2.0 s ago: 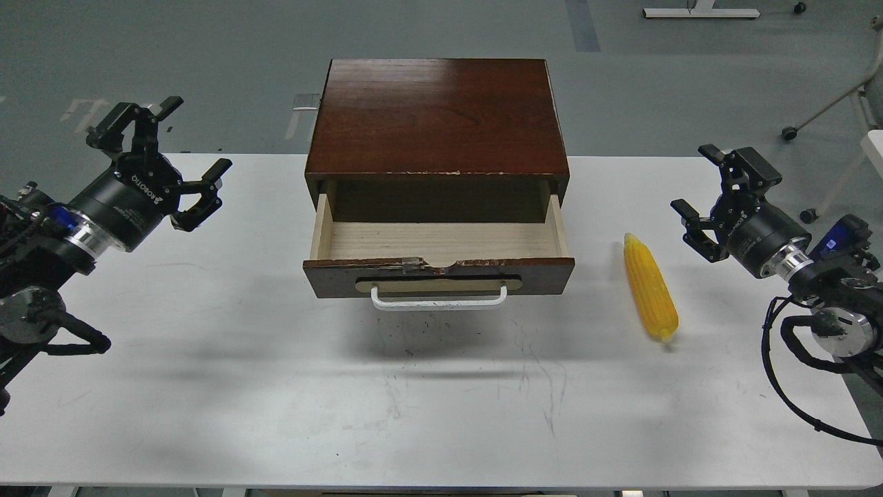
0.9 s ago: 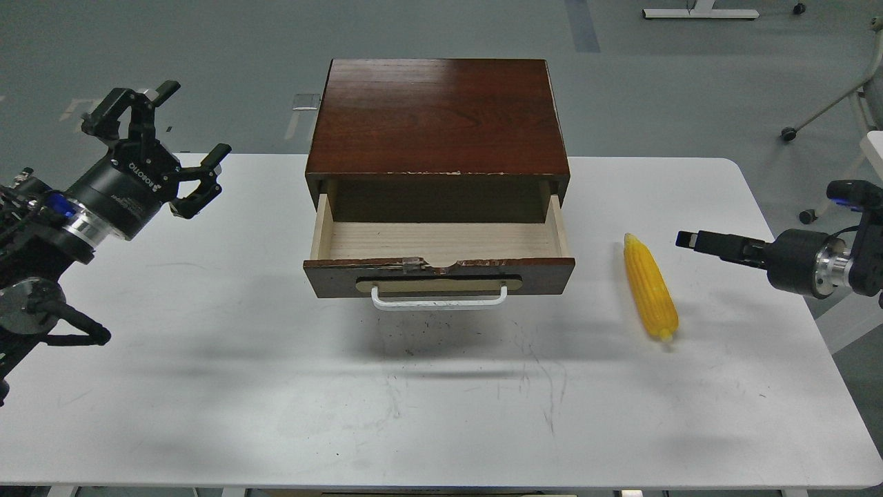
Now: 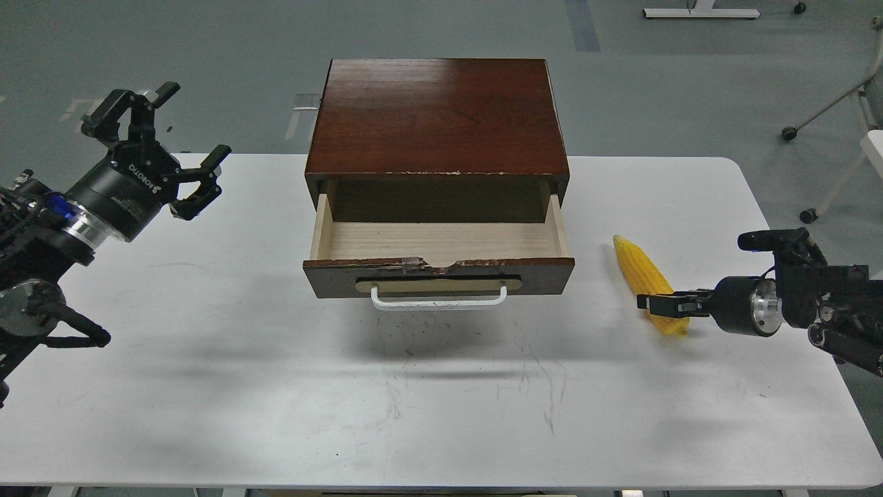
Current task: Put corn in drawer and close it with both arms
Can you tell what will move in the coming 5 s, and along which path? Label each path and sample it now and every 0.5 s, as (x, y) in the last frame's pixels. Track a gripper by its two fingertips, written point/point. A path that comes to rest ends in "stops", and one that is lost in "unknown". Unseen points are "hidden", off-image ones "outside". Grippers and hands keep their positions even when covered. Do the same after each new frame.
yellow corn cob: (651, 286) (580, 221) (482, 132) (414, 146) (407, 201) (423, 233) (427, 240) stops
robot's left gripper: (164, 80)/(216, 137) (162, 76)/(214, 134) (146, 66)/(200, 126) (134, 61)/(190, 122) (131, 62)/(187, 123) (131, 62)/(187, 123) (130, 60)/(186, 122) (160, 60)/(203, 121) (369, 91)/(370, 112) (497, 263)/(497, 263) (476, 328)/(476, 328)
robot's right gripper: (648, 302)/(652, 301) (673, 195)/(676, 194) (537, 79)/(540, 76) (446, 166)/(447, 161) (439, 227)/(443, 206) (441, 246)/(450, 192) (450, 105)/(489, 65) (676, 51)/(679, 99) (757, 151)/(739, 202) (758, 163)/(740, 213) (758, 167)/(741, 217)

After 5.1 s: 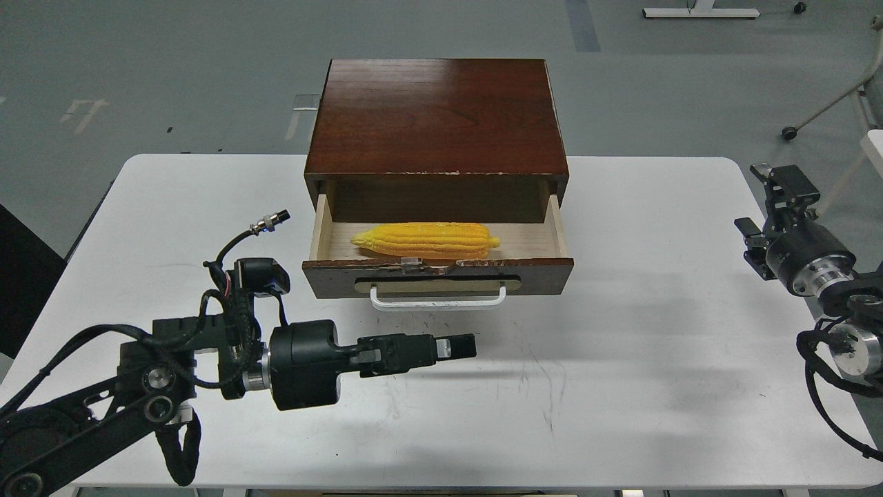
yellow corn cob: (428, 240) (428, 240) (428, 240) (428, 240) (427, 239) (426, 234) (424, 221) (424, 204) (425, 191) hidden hidden
wooden drawer with white handle: (439, 247) (439, 247) (439, 247) (439, 247) (438, 246) (436, 241) (433, 228) (433, 212) (435, 199) (436, 189) (436, 184)
robot's left gripper: (474, 335)/(474, 335) (460, 366)/(460, 366) (445, 345)/(445, 345) (431, 329)/(431, 329) (420, 313)/(420, 313) (413, 303)/(413, 303) (407, 279)/(407, 279) (400, 256)/(400, 256) (397, 243)/(397, 243) (388, 228)/(388, 228) (382, 224)/(382, 224)

